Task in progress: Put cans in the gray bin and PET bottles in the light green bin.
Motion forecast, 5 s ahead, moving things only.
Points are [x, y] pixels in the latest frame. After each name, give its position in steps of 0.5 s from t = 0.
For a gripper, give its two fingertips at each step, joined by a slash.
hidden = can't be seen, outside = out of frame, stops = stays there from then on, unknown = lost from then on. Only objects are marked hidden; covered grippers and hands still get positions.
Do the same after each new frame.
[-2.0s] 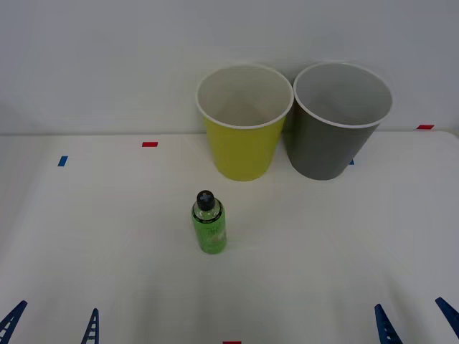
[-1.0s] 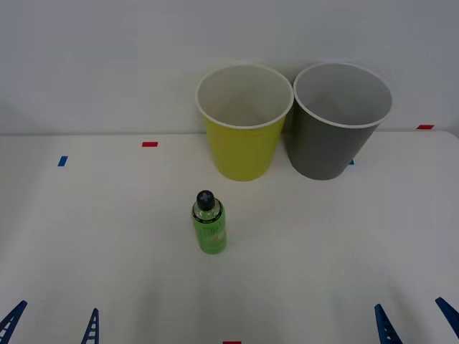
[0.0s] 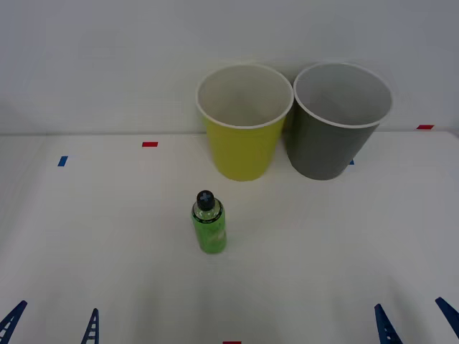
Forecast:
robot's left gripper: [92, 312]/[26, 305] [92, 312]/[26, 305] [92, 312]/[26, 305] [92, 312]/[26, 305] [95, 315]/[29, 307] [112, 323]/[54, 303] [135, 309]/[89, 276] [158, 279]/[117, 247] [183, 270]/[147, 235] [199, 253]/[164, 220] [218, 242]/[182, 209]

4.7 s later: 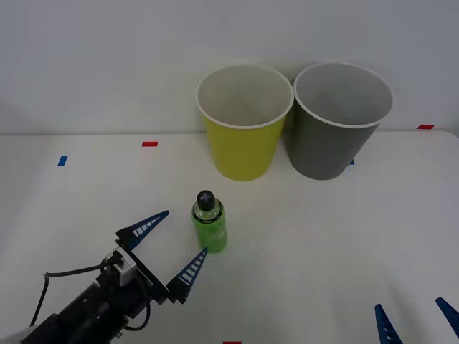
green PET bottle with black cap: [209, 224] [209, 224] [209, 224] [209, 224] [212, 226] [216, 223] [222, 209] [225, 191] [217, 157] [186, 117] [158, 68]
robot's left gripper: [205, 248]/[169, 215] [231, 243]/[195, 209] [238, 239]/[204, 205] [242, 230]/[208, 198] [233, 217]/[219, 204] [232, 215]/[225, 208] [239, 209]/[233, 202] [245, 182]/[239, 174] [239, 150]/[232, 141] [209, 108]/[200, 99] [182, 54]/[172, 45]

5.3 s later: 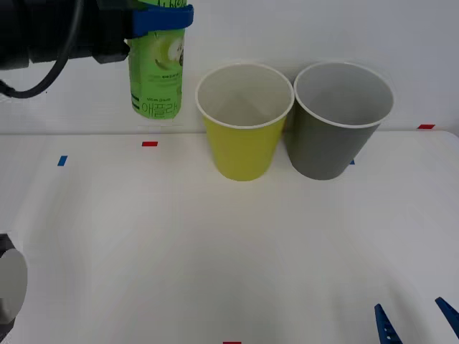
green PET bottle with black cap: [156, 32] [191, 26] [227, 19] [255, 15] [256, 20] [257, 26] [248, 98] [242, 129] [240, 132] stops
robot's left gripper: [190, 9]/[180, 3] outside outside outside [283, 7]/[273, 3] [275, 8]/[265, 4] [287, 15]/outside [291, 17]/outside [286, 20]/outside [261, 50]/[215, 24] [223, 87]/[177, 59]

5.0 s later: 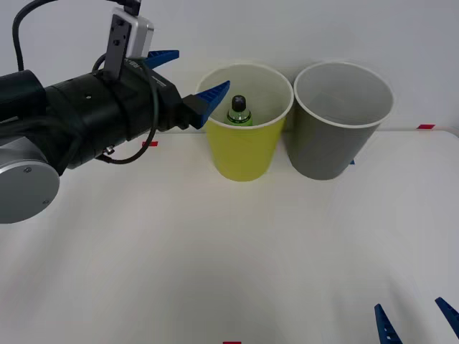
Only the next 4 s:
robot's left gripper: [223, 87]/[177, 59] [195, 114]/[147, 88] [169, 146]/[120, 123] [158, 181]/[110, 161] [141, 239]/[89, 216] [131, 269]/[75, 250] [117, 291]/[58, 277] [109, 305]/[47, 293] [109, 306]/[47, 294]

